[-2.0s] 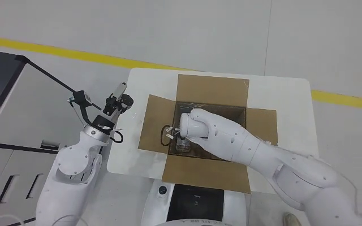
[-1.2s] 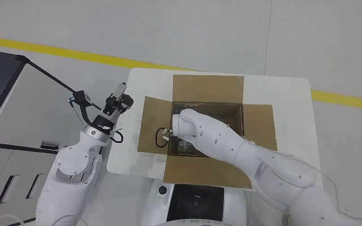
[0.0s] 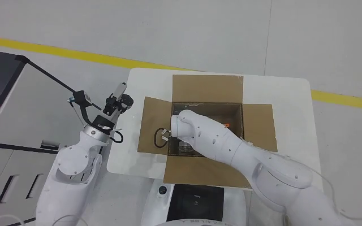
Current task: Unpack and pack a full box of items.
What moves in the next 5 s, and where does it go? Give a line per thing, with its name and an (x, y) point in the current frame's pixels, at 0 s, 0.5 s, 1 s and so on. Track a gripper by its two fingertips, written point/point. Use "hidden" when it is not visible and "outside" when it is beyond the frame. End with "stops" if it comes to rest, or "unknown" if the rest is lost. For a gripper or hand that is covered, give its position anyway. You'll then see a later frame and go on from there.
clear plastic water bottle: (186, 138) (186, 139) (185, 139) (183, 139) (182, 138) (180, 137) (186, 131) (204, 120) (222, 108) (232, 105) (260, 100)
black and orange vise: (224, 137) (224, 137) (223, 137) (221, 135) (220, 135) (219, 134) stops
robot's right gripper: (172, 139)/(197, 139) (172, 140)/(198, 138) (175, 141)/(194, 140) (173, 141)/(192, 139) (172, 139)/(189, 136) (171, 137)/(188, 135) (167, 134)/(185, 132) (175, 120)/(194, 119) (204, 113)/(226, 111) (218, 113)/(243, 111) (228, 98)/(255, 98)

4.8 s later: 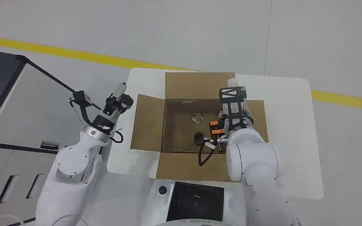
clear plastic water bottle: (235, 106) (298, 91) (306, 98) (315, 105) (318, 110) (301, 112) (290, 113) stops
robot's right gripper: (218, 113)/(243, 111) (273, 86)/(304, 89) (316, 94)/(351, 99) (310, 98)/(339, 102) (298, 104)/(323, 107) (283, 110)/(303, 112) (273, 110)/(292, 111) (271, 115)/(290, 116) (267, 118)/(298, 120) (270, 119)/(303, 121) (307, 117)/(355, 115)

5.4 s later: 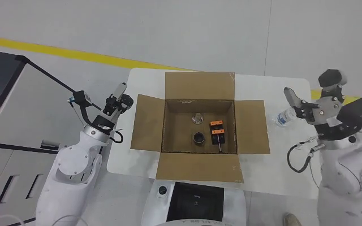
dark hollow cylinder: (199, 138) (199, 138) (199, 138) (199, 138) (199, 138) (199, 138) (199, 138) (199, 138) (224, 138) (256, 137) (287, 137)
robot's right gripper: (281, 92)/(329, 70) (219, 98)/(251, 84) (191, 123)/(212, 107) (191, 129)/(212, 114) (203, 139)/(214, 132) (196, 137)/(206, 132) (195, 139)/(204, 133) (196, 138)/(203, 134) (195, 132)/(195, 132) (233, 115)/(234, 115) (301, 135)/(302, 135)

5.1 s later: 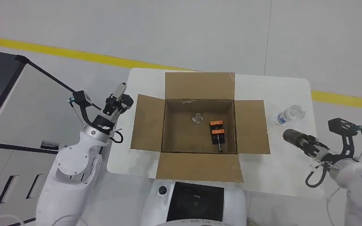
dark hollow cylinder: (294, 137) (286, 138) (280, 139) (277, 138) stops
robot's right gripper: (299, 138)/(300, 139) (288, 144)/(288, 144) (287, 139)/(288, 139) (280, 140)/(281, 140) (277, 140)/(282, 142) (279, 135)/(289, 139) (277, 110)/(288, 112) (206, 121)/(221, 116) (199, 127)/(212, 121) (191, 119)/(203, 115) (190, 119)/(203, 114)

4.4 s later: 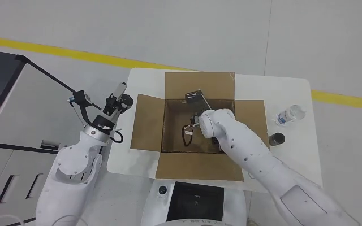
small metal block: hidden hidden hidden hidden (213, 113) (251, 129) (289, 144) (308, 153) (298, 150) (287, 146) (286, 147)
robot's right gripper: (191, 119)/(203, 116) (190, 119)/(203, 114) (194, 116)/(197, 114) (189, 115)/(192, 114) (218, 110)/(223, 109) (272, 136)/(277, 137) (284, 141)/(289, 143) (306, 149)/(310, 151) (295, 145)/(298, 148) (285, 142)/(289, 144) (283, 143)/(287, 145)

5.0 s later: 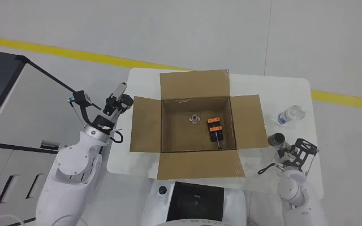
small metal block: (286, 147) (283, 147) (281, 146) stops
robot's right gripper: (283, 143)/(287, 145) (280, 143)/(284, 145) (278, 144)/(284, 147) (278, 144)/(287, 149) (280, 142)/(291, 148) (309, 137)/(321, 144) (255, 104)/(268, 104) (194, 112)/(214, 109) (196, 114)/(208, 114) (186, 114)/(209, 113) (194, 119)/(203, 118)

